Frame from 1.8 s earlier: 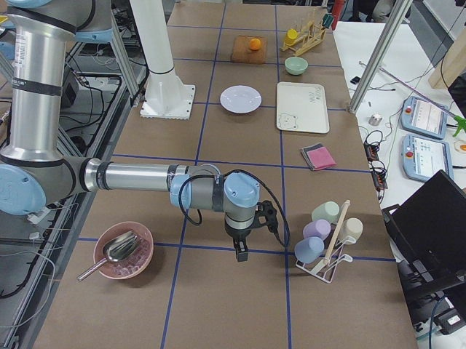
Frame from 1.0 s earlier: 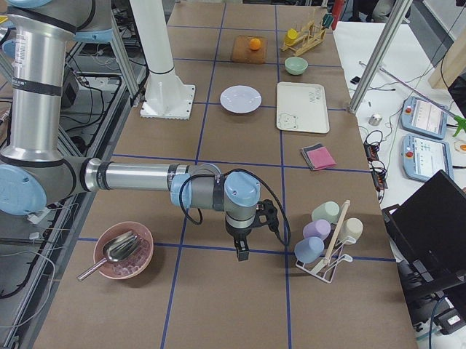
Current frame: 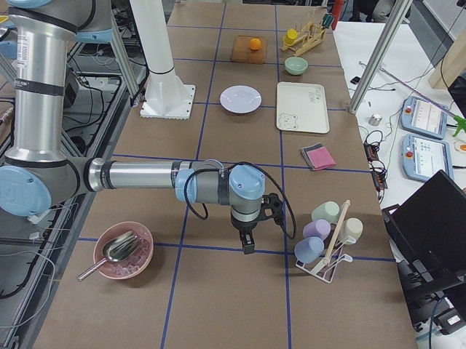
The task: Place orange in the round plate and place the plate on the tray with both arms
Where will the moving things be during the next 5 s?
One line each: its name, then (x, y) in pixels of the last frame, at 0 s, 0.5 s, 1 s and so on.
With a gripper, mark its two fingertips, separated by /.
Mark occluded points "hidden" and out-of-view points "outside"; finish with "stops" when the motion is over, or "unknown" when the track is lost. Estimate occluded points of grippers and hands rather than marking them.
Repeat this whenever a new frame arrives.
orange: (255, 44) (255, 44) (255, 44) (255, 44) (255, 44) (255, 44) (255, 44) (259, 50) (256, 63) (249, 83) (242, 100)
robot's left gripper: outside (263, 15)/(258, 20) (258, 26)/(255, 33) (256, 32)/(253, 39) (259, 38)/(256, 45) (258, 40)/(254, 48) (257, 41)/(254, 47) (263, 44)/(261, 50) (256, 65)/(256, 73) (246, 89)/(247, 97) (244, 97)/(244, 105)

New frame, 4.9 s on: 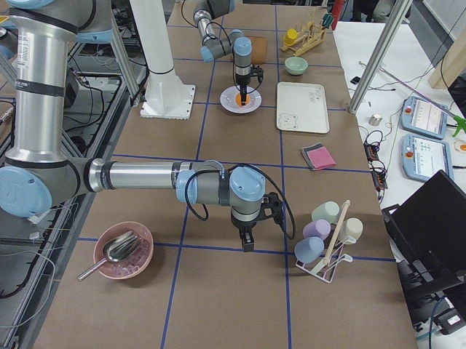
robot's left gripper: (244, 96)/(244, 105) (246, 93)/(245, 104) (257, 64)/(253, 74) (273, 25)/(266, 33) outside/(266, 2) outside outside outside stops
robot's right gripper: (240, 220)/(245, 246) (241, 218)/(246, 243) (246, 202)/(254, 226) (250, 179)/(257, 202) (256, 145)/(258, 167) (252, 118)/(249, 137) (242, 99)/(236, 117) (233, 95)/(227, 110) (230, 102)/(224, 114) (233, 101)/(228, 112) (238, 103)/(233, 112)

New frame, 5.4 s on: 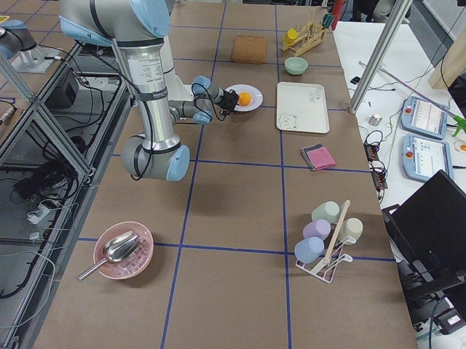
orange: (244, 99) (249, 97) (259, 95) (280, 91) (301, 88) (305, 93) (308, 101) (309, 105) stops
round white plate: (242, 98) (246, 96) (256, 94) (277, 91) (297, 88) (301, 93) (302, 100) (303, 104) stops
robot's right gripper: (238, 105)/(235, 112) (241, 104)/(239, 108) (248, 95)/(248, 96) (266, 83)/(266, 83) (288, 89)/(288, 90) (299, 101)/(299, 102) (291, 100)/(287, 108) (285, 98)/(282, 114) (290, 122)/(294, 139) (279, 173)/(290, 192) (256, 211)/(268, 234)

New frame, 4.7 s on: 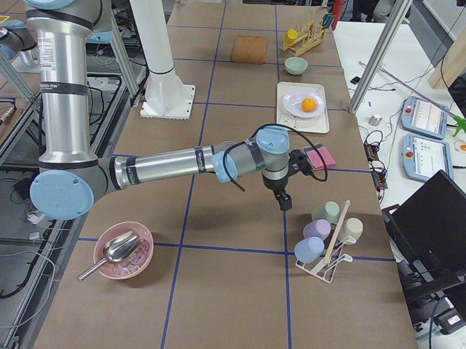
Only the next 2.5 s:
robot's right gripper: (270, 189)/(282, 209) (250, 217)/(260, 241) (243, 221)/(250, 247) stops

